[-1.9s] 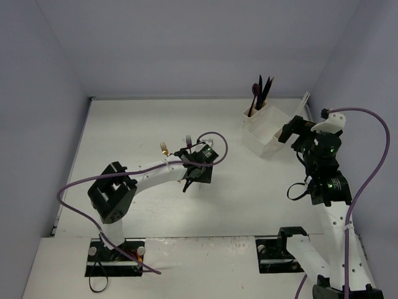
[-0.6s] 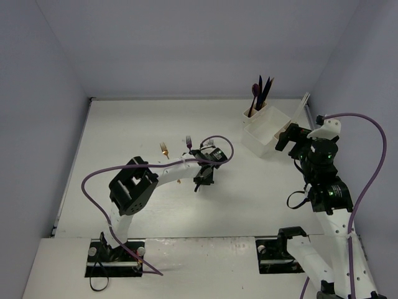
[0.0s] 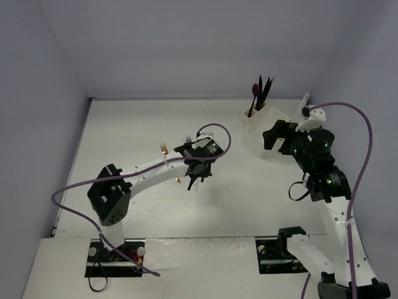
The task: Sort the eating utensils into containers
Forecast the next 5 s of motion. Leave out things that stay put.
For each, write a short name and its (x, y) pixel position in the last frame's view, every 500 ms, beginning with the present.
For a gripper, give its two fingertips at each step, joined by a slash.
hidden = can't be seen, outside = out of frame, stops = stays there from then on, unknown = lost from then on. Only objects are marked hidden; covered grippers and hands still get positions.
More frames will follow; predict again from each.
white chopstick: (206, 154) (234, 125) (245, 122) (256, 120) (280, 112) (298, 107) (298, 113) (299, 116) stops
robot's left gripper: (202, 173)/(203, 173) (219, 160)/(220, 160) (231, 154)/(231, 154) (227, 153)/(233, 157) (183, 160)/(203, 168) (155, 167)/(176, 170) (155, 171)/(176, 174) (160, 172)/(181, 175) (174, 168)/(192, 171) (190, 187)/(200, 189) (196, 189)/(202, 190)
robot's right gripper: (264, 133)/(287, 135) (241, 122)/(258, 123) (240, 120)/(246, 121) (245, 119)/(245, 119) (288, 100)/(288, 100) (301, 93)/(301, 93) (299, 99)/(299, 99) (289, 102)/(309, 107) (303, 97)/(327, 106) (289, 118)/(313, 126) (285, 122)/(310, 129)

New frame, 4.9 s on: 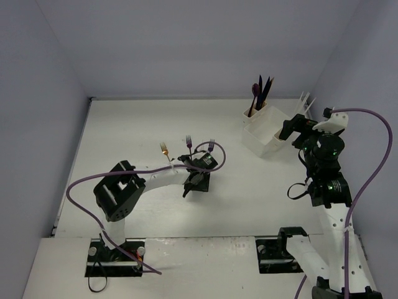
white chopstick: (200, 168) (200, 168) (200, 168) (217, 135) (233, 120) (243, 120) (246, 120) (296, 104) (297, 106) (296, 114) (295, 115)
robot's left gripper: (195, 190)/(202, 190) (197, 187)/(200, 187) (197, 186)/(197, 186) (204, 160)/(204, 160) (221, 153)/(221, 153) (226, 153)/(226, 153) (211, 151)/(227, 159) (163, 167)/(185, 171) (150, 172)/(172, 175) (151, 174)/(172, 178) (157, 173)/(178, 176)
robot's right gripper: (286, 121)/(310, 129) (285, 124)/(309, 131) (278, 125)/(302, 130) (250, 122)/(268, 122) (239, 114)/(253, 114) (240, 114)/(240, 114) (246, 111)/(246, 111) (296, 98)/(296, 98) (306, 89)/(306, 89) (300, 104)/(300, 104) (287, 103)/(310, 109)

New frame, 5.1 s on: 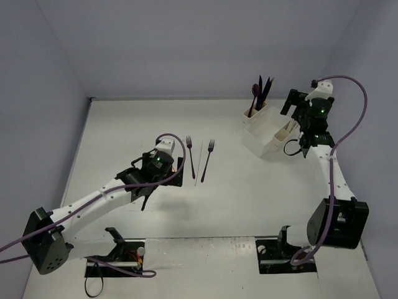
white chopstick: (198, 163) (198, 163) (198, 163) (199, 161) (203, 151) (236, 123) (245, 118) (252, 117) (293, 104) (295, 109) (293, 116)
robot's left gripper: (158, 172)/(180, 175) (180, 170)/(196, 172) (188, 183)/(198, 184) (196, 182)/(196, 182) (199, 175)/(199, 175) (221, 152)/(221, 152) (229, 151)/(230, 151) (220, 152)/(232, 158) (157, 161)/(178, 163) (137, 170)/(159, 169) (138, 172)/(159, 171)
robot's right gripper: (288, 102)/(310, 107) (295, 106)/(319, 112) (282, 123)/(306, 129) (278, 127)/(302, 132) (260, 129)/(280, 130) (243, 117)/(258, 117) (243, 117)/(246, 117) (248, 115)/(248, 115) (295, 97)/(295, 97) (304, 94)/(304, 94) (297, 109)/(299, 110)

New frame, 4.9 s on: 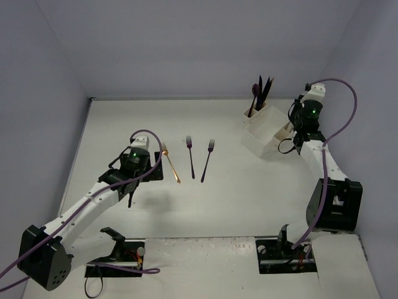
dark blue fork: (208, 160) (208, 160) (208, 160) (208, 160) (207, 161) (207, 162) (213, 157) (225, 145) (258, 126) (278, 123) (280, 122)
robot's left gripper: (138, 172)/(159, 171) (139, 171)/(160, 170) (138, 169)/(160, 172) (133, 169)/(155, 173) (131, 169)/(153, 173) stops
robot's right gripper: (298, 109)/(299, 109) (280, 99)/(301, 103) (223, 120)/(238, 118) (211, 137)/(225, 135) (209, 141)/(217, 139) (207, 144)/(211, 143) (210, 144)/(210, 144) (224, 117)/(224, 117) (266, 98)/(266, 98) (298, 85)/(298, 85) (302, 82)/(302, 82)

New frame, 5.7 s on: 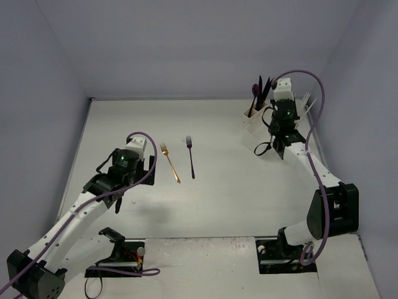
white chopstick: (290, 116) (296, 116) stops
gold fork: (170, 162) (170, 162) (170, 162) (170, 162) (170, 162) (170, 162) (170, 163) (173, 163) (186, 162) (200, 161) (216, 156)
robot's left gripper: (129, 169)/(151, 172) (129, 169)/(151, 172) (129, 169)/(151, 172) (128, 169)/(151, 172) (142, 166)/(163, 162) (157, 161)/(175, 156) (165, 161)/(171, 159) (166, 164)/(166, 164) (191, 149)/(191, 149) (209, 153)/(209, 153) (213, 152)/(213, 152)
robot's right gripper: (293, 104)/(293, 104) (274, 104)/(293, 103) (212, 121)/(227, 116) (192, 136)/(205, 132) (209, 145)/(224, 142) (232, 145)/(254, 146) (242, 155)/(264, 156) (237, 159)/(260, 157) (220, 147)/(239, 142) (213, 143)/(227, 138) (217, 140)/(217, 140)

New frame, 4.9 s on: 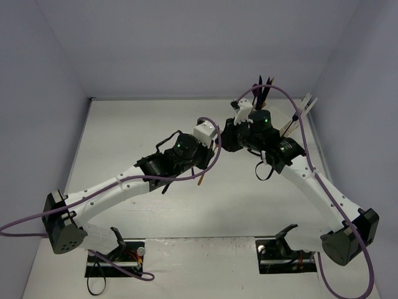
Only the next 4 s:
gold fork: (210, 159) (237, 143) (278, 124) (296, 116) (291, 120) (287, 123) stops
robot's left gripper: (213, 152)/(213, 152) (196, 146)/(213, 153) (161, 157)/(182, 160) (153, 158)/(174, 162) (153, 163)/(173, 167) (157, 163)/(178, 166) (171, 154)/(188, 154) (180, 154)/(192, 153) (186, 153)/(186, 153)
robot's right gripper: (217, 140)/(217, 140) (243, 127)/(243, 127) (299, 105)/(299, 105) (309, 102)/(309, 102) (295, 112)/(295, 112) (281, 111)/(303, 112) (299, 106)/(326, 113) (287, 131)/(311, 138) (283, 138)/(308, 143)

